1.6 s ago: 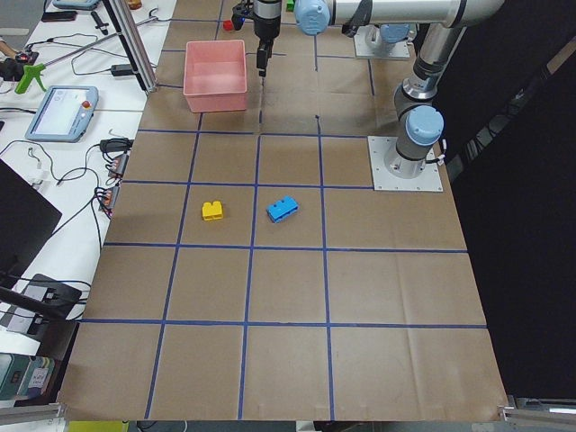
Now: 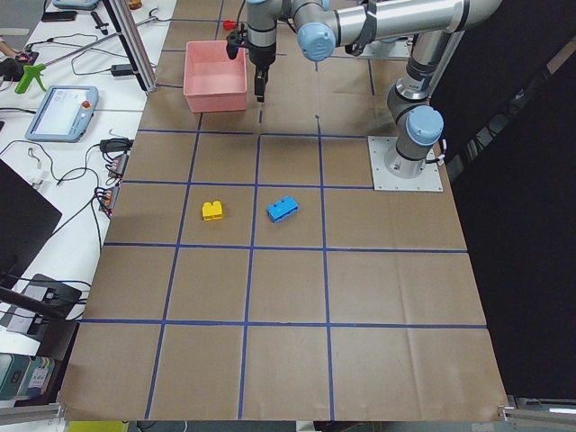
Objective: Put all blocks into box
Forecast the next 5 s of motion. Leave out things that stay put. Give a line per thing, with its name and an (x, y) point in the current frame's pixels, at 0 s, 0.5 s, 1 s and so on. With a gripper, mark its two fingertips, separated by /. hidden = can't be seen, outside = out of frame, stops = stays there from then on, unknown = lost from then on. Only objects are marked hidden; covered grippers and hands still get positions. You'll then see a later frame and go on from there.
blue block: (283, 209) (283, 209) (283, 209) (283, 209) (283, 209) (283, 209) (283, 209) (283, 210) (269, 179) (255, 148) (238, 116)
robot's left gripper: (262, 105)/(265, 85) (265, 170)/(263, 147) (270, 208)/(260, 187) (278, 216)/(265, 197) (284, 221)/(271, 202) (283, 223)/(270, 206) (284, 221)/(270, 204) (286, 219)/(273, 204) (281, 213)/(272, 201) (266, 166)/(255, 155) (243, 111)/(229, 103)
robot's right gripper: outside outside outside outside outside (289, 1)/outside (291, 5)/outside stops

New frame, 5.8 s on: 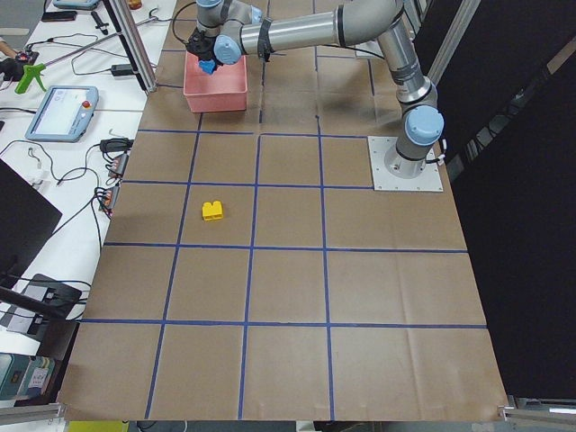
blue block: (208, 66) (217, 79) (224, 88) hidden (224, 88) stops
green block: hidden hidden hidden hidden (214, 40) (215, 65) (216, 71) stops
robot's left gripper: (216, 69)/(201, 62) (221, 71)/(200, 60) (221, 105)/(207, 90) (228, 162)/(224, 144) (229, 203)/(227, 183) (220, 216)/(221, 196) (214, 217)/(215, 195) (212, 220)/(213, 198) stops
robot's right gripper: outside outside outside (225, 11)/(227, 3) (217, 46)/(220, 38) (216, 54)/(220, 44) (215, 41)/(220, 29) (216, 3)/outside outside outside (233, 17)/(228, 8)

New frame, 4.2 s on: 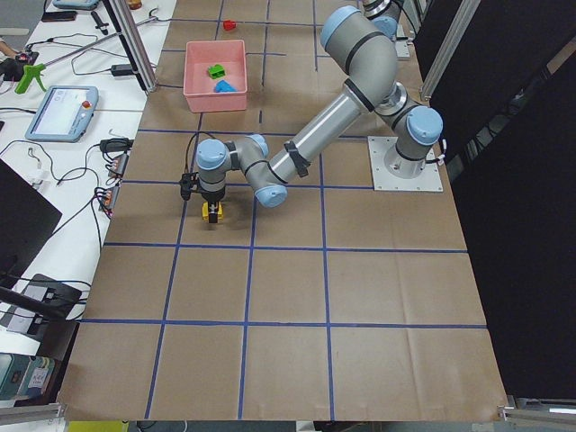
yellow block: (212, 211) (212, 211) (212, 212) (212, 204) (211, 160) (209, 116) (208, 97) (207, 87) (205, 76) stops
red block: (229, 25) (229, 25) (229, 25) (229, 25) hidden hidden hidden hidden hidden (215, 4) (215, 22)
robot's left gripper: (214, 221)/(215, 201) (213, 222)/(214, 201) (213, 221)/(213, 202) (214, 218)/(213, 204) (214, 183)/(209, 170) (216, 123)/(206, 112) (217, 83)/(205, 73) (209, 64)/(196, 55) (219, 70)/(200, 57) (214, 98)/(201, 80) (223, 122)/(219, 105)
robot's right gripper: outside (229, 4)/outside (235, 22)/(230, 13) (237, 27)/(232, 18) (234, 26)/(230, 20) (233, 27)/(231, 23) (229, 21)/(227, 18) outside outside outside (215, 31)/(217, 27)

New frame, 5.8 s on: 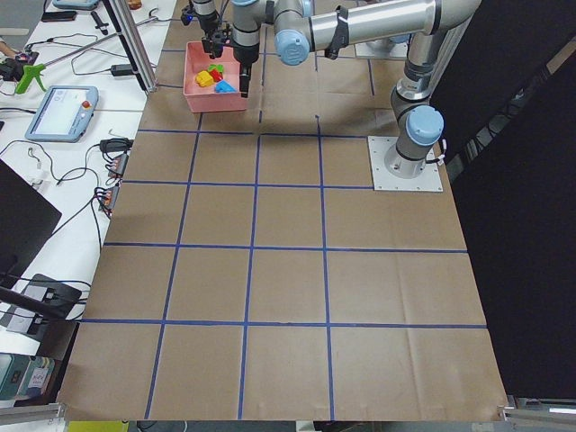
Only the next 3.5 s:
robot's left gripper: (244, 99)/(246, 80) (258, 90)/(260, 71) (254, 92)/(256, 74) (248, 94)/(252, 76) (246, 96)/(251, 79) stops
robot's right gripper: (215, 59)/(220, 48) (215, 43)/(222, 30) outside outside outside outside stops

